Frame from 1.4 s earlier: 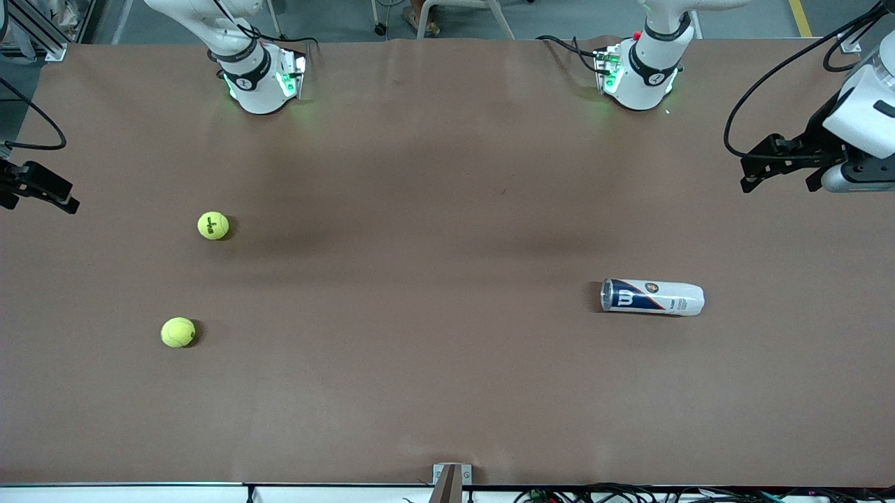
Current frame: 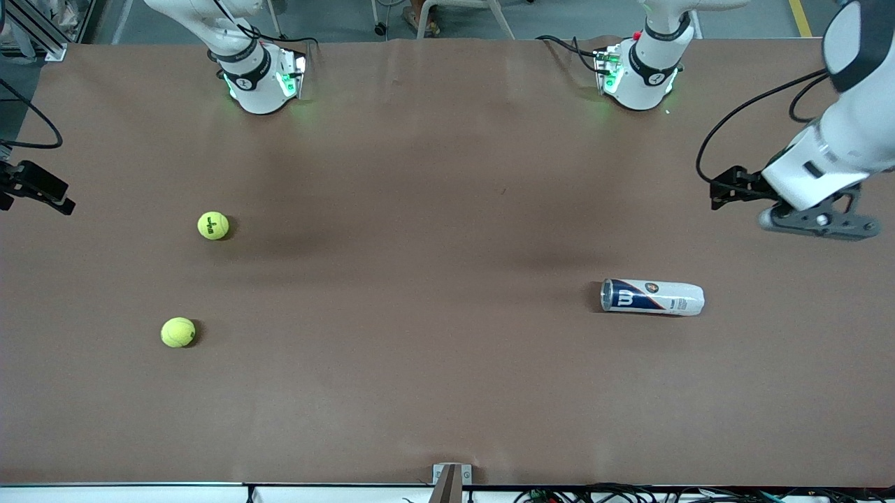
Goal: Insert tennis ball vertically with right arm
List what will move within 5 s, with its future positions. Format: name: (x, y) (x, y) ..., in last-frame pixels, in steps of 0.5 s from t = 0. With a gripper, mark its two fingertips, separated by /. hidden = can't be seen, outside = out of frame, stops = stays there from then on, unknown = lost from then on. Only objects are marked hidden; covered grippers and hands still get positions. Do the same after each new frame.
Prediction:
robot's left gripper: (716, 206)/(772, 212) (674, 223)/(720, 244) (655, 242)/(686, 275) (670, 258)/(685, 295) (667, 267)/(677, 304) (666, 271)/(673, 307) (661, 274)/(669, 309) (653, 275)/(662, 310) (648, 277)/(656, 310) (647, 282)/(653, 312) (645, 289)/(649, 315)
robot's right gripper: (14, 206)/(71, 210) (18, 209)/(75, 213) (80, 222)/(131, 223) (132, 227)/(174, 229) (171, 221)/(207, 224) (183, 220)/(218, 223) (189, 220)/(224, 223) stops

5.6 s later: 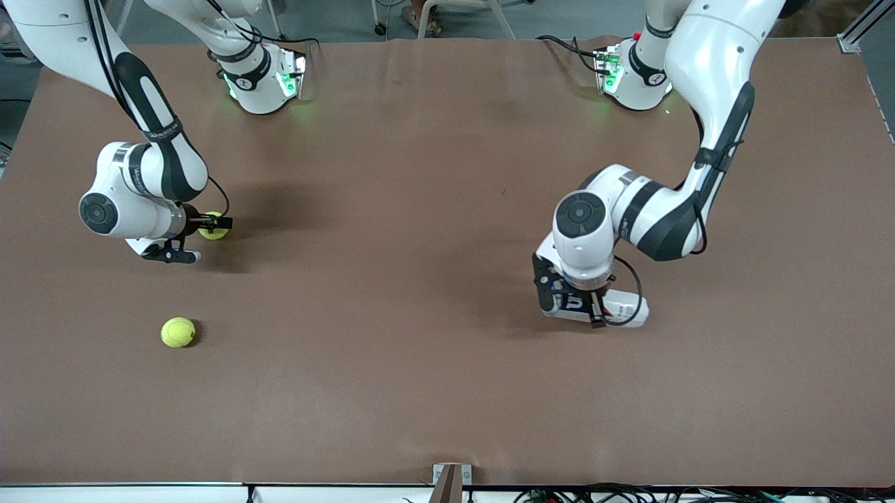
yellow tennis ball with black logo: (213, 225) (213, 225) (211, 226) (190, 236) (173, 243) (194, 254) (228, 263) (275, 261) (323, 256) (363, 255) (384, 258)
white and blue tennis ball can: (597, 305) (506, 286) (438, 286) (396, 274) stops
robot's left gripper: (589, 292)/(595, 320) (503, 275)/(510, 304) (430, 281)/(439, 309) (386, 270)/(398, 296) stops
robot's right gripper: (196, 220)/(228, 222) (201, 220)/(226, 222) (201, 221)/(224, 223) (180, 230)/(204, 232) (160, 236)/(187, 238) (177, 250)/(206, 248) (221, 262)/(249, 257) (260, 259)/(285, 254) (315, 254)/(340, 246) (351, 255)/(376, 249) (372, 252)/(398, 246)

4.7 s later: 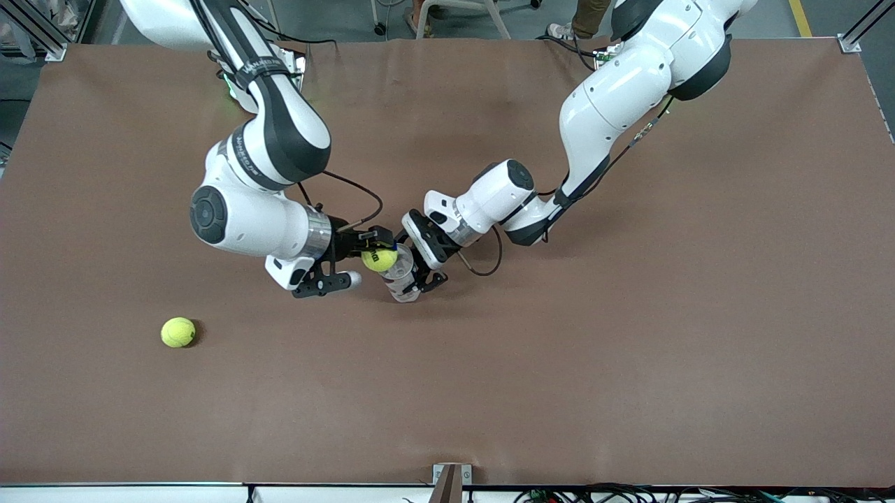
yellow tennis ball with black logo: (379, 254) (387, 261) (395, 268) (400, 274) (400, 274) (400, 274) (400, 274) (401, 274) (404, 276) stops
yellow tennis ball: (178, 333) (178, 333) (178, 333) (178, 333) (178, 333) (178, 333) (178, 333) (178, 333) (178, 333) (181, 332) (209, 323)
robot's left gripper: (388, 266)/(404, 291) (388, 266)/(404, 291) (389, 266)/(404, 291) (389, 266)/(404, 292) (389, 267)/(404, 292) (389, 266)/(404, 292) (389, 267)/(404, 292) (391, 267)/(406, 293) (396, 268)/(411, 293) (403, 270)/(417, 294) (413, 269)/(426, 293)
robot's right gripper: (368, 252)/(393, 245) (374, 251)/(399, 246) (366, 256)/(403, 247) (277, 287)/(316, 284) (154, 328)/(194, 320) (136, 341)/(175, 328) (144, 341)/(182, 327) (153, 339)/(189, 325) (160, 337)/(190, 326) (163, 337)/(188, 328) (200, 325)/(220, 316)

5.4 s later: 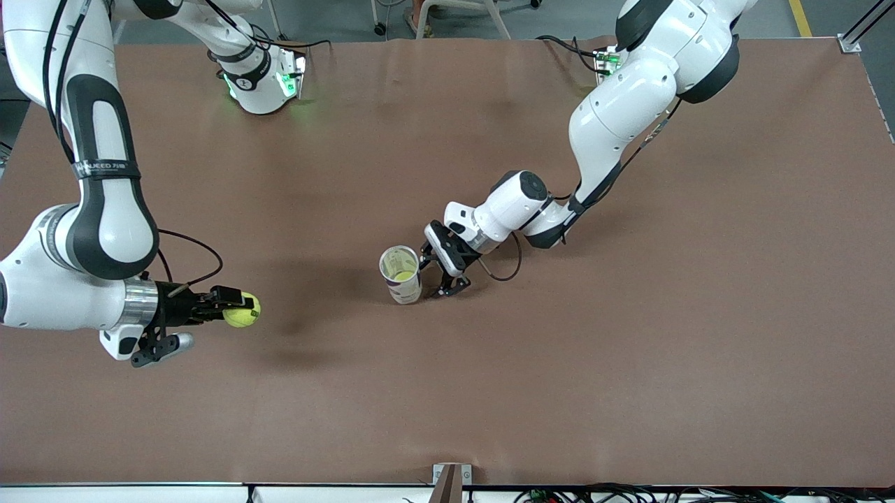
yellow tennis ball: (240, 309) (290, 283) (339, 258) (376, 250) (391, 256) (389, 259) (396, 270) stops
robot's left gripper: (418, 270)/(432, 294) (417, 268)/(431, 293) (415, 268)/(429, 293) (414, 267)/(428, 293) (414, 267)/(429, 293) (413, 269)/(428, 296) (412, 268)/(427, 295) (412, 268)/(428, 295) (419, 270)/(436, 298) (466, 295)/(487, 324) (537, 315)/(564, 344)
robot's right gripper: (231, 313)/(251, 303) (257, 284)/(277, 276) (326, 254)/(349, 249) (364, 250)/(388, 248) (377, 255)/(402, 253) (375, 257)/(400, 256) (367, 258)/(402, 255) (348, 266)/(385, 265) (225, 271)/(266, 274) (118, 267)/(162, 273) (11, 253)/(65, 256)

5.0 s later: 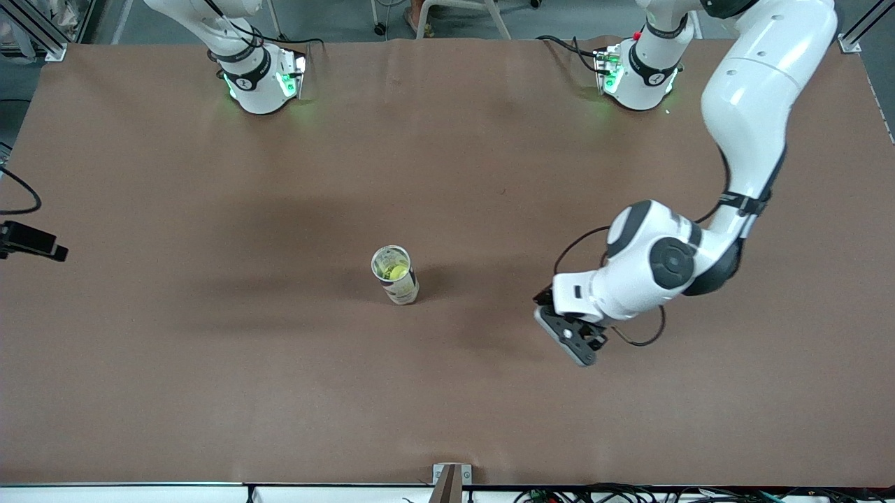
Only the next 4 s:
robot's left gripper: (536, 314)/(563, 344) (605, 301)/(642, 327) (678, 265)/(725, 286) (697, 205)/(758, 215) (752, 200)/(819, 204) (770, 190)/(833, 186) (761, 195)/(820, 185) (734, 192)/(793, 189) (720, 194)/(778, 192)
robot's right gripper: (13, 254)/(66, 256) outside/(38, 237) outside/(44, 228) outside/(51, 224) (9, 205)/(66, 209) (16, 196)/(72, 200) (17, 193)/(74, 196) (29, 203)/(84, 206) (35, 204)/(92, 206)

